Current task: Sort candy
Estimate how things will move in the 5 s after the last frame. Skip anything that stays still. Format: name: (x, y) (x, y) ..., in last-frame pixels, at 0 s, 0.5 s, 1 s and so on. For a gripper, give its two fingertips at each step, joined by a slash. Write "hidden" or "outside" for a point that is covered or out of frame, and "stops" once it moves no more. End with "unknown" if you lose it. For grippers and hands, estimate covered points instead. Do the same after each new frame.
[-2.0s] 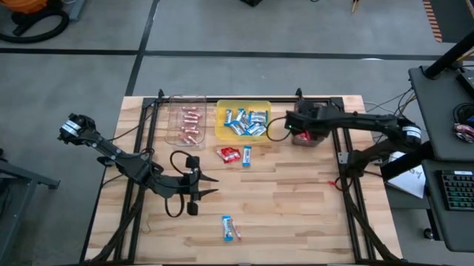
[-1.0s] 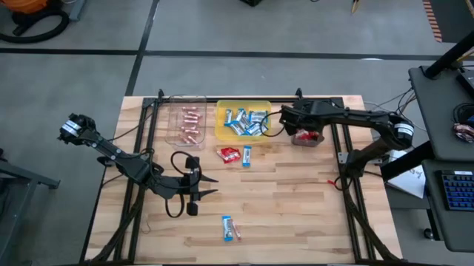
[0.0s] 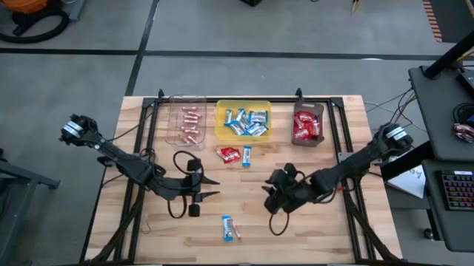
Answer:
blue candy bar: (247, 156) (247, 156) (249, 158) (254, 163) (260, 168) (260, 168) (260, 168) (260, 168) (258, 170) (249, 179) (241, 187)
robot's right gripper: (263, 186)/(265, 182) (254, 167)/(258, 164) (249, 156)/(253, 154) (259, 165)/(262, 162) (263, 173)/(265, 169) (258, 172)/(261, 168) (252, 173)/(254, 169) (257, 175)/(262, 168) (260, 171)/(262, 168) (252, 178)/(253, 177) (238, 193)/(238, 192)

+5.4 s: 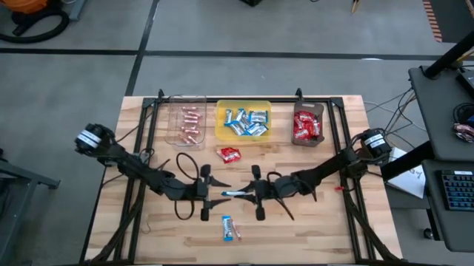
blue candy bar: (234, 194) (234, 192) (231, 189) (228, 187) (227, 186) (229, 182) (237, 161) (245, 139) (250, 135) (255, 131) (258, 128)
robot's left gripper: (231, 187)/(231, 198) (232, 191)/(232, 192) (231, 190)/(231, 191) (227, 186)/(227, 187) (227, 185)/(227, 186) (228, 181)/(228, 182) (227, 177)/(227, 181) (214, 164)/(216, 172) (217, 173)/(219, 180) (219, 175)/(221, 182) (219, 182)/(220, 189)
robot's right gripper: (234, 195)/(234, 194) (233, 195)/(233, 193) (234, 195)/(235, 185) (236, 191)/(237, 180) (236, 189)/(236, 180) (235, 185)/(235, 182) (235, 181)/(235, 180) (250, 135)/(250, 135) (256, 123)/(257, 122) (255, 122)/(258, 119) (250, 132)/(253, 127)

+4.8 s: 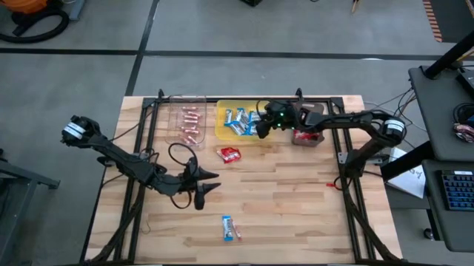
pink candy roll: (221, 154) (221, 154) (221, 154) (221, 154) (221, 154) hidden hidden hidden hidden (229, 179) (229, 179)
robot's left gripper: (219, 176)/(221, 183) (219, 185)/(219, 193) (218, 184)/(218, 193) (220, 166)/(220, 173) (225, 162)/(225, 168) (227, 156)/(227, 162) (224, 155)/(223, 160) (224, 156)/(223, 160) (224, 166)/(224, 166) (227, 169)/(227, 170) (223, 171)/(223, 171)
robot's right gripper: (254, 121)/(259, 117) (252, 160)/(253, 154) (259, 175)/(261, 170) (259, 177)/(261, 172) stops

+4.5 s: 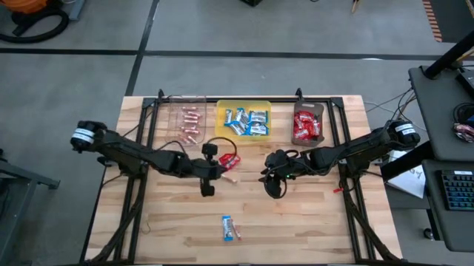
pink candy roll: (229, 179) (229, 179) (230, 178) (230, 178) hidden hidden hidden hidden hidden hidden (178, 138)
robot's left gripper: (227, 169)/(227, 170) (223, 171)/(223, 171) (231, 175)/(230, 181) (230, 176)/(229, 178) (226, 174)/(226, 174) (186, 121)/(186, 121) (177, 122)/(179, 123) (176, 123)/(180, 126) (190, 139)/(193, 143) (206, 163)/(208, 168) (213, 170)/(214, 175)
robot's right gripper: (259, 180)/(261, 174) (259, 180)/(261, 174) (258, 180)/(260, 174) (258, 180)/(260, 174) (258, 180)/(260, 174) (258, 180)/(259, 174) (258, 180)/(259, 174) (258, 180)/(259, 174) (256, 172)/(259, 167) (252, 180)/(255, 176) (239, 185)/(243, 181)

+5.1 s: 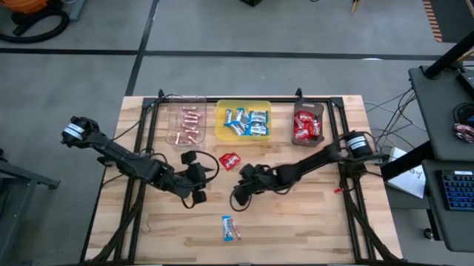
red candy packet: (230, 161) (230, 161) (230, 161) (228, 161) (225, 166) (225, 177) (225, 177) (226, 176) (226, 177) (226, 178) (229, 180)
robot's left gripper: (213, 170)/(214, 175) (206, 176)/(207, 182) (203, 182)/(204, 187) (203, 176)/(205, 181) (205, 177)/(206, 183) (208, 185)/(209, 190) (217, 183)/(218, 183) (218, 179)/(218, 179) (219, 180)/(219, 180) (219, 180)/(219, 180) (217, 184)/(217, 184)
robot's right gripper: (236, 186)/(239, 182) (226, 182)/(229, 178) (225, 174)/(230, 167) (228, 166)/(235, 159) (230, 170)/(231, 168) (230, 189)/(230, 189) (233, 177)/(233, 177) (233, 174)/(238, 168) (228, 177)/(234, 169) (227, 179)/(229, 175) (228, 181)/(228, 180)

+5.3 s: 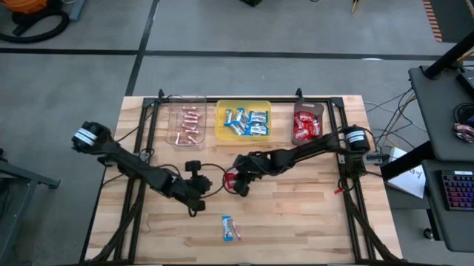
red candy packet: (233, 181) (272, 154) (303, 132) stops
robot's left gripper: (212, 183)/(212, 183) (210, 183)/(210, 183) (214, 183)/(214, 183) (214, 183)/(214, 183) (214, 183)/(214, 183) (214, 187)/(214, 187) (213, 202)/(213, 202) (215, 205)/(215, 206) (208, 205)/(208, 206) (198, 214)/(197, 215) (198, 215)/(198, 216)
robot's right gripper: (234, 178)/(234, 178) (273, 144)/(273, 143) (311, 116)/(312, 116) (303, 114)/(304, 113) (301, 115)/(304, 114) (296, 116)/(303, 113) (277, 144)/(282, 140) (259, 194)/(262, 189) (238, 221)/(242, 215) (235, 230)/(239, 225) (237, 234)/(241, 228)

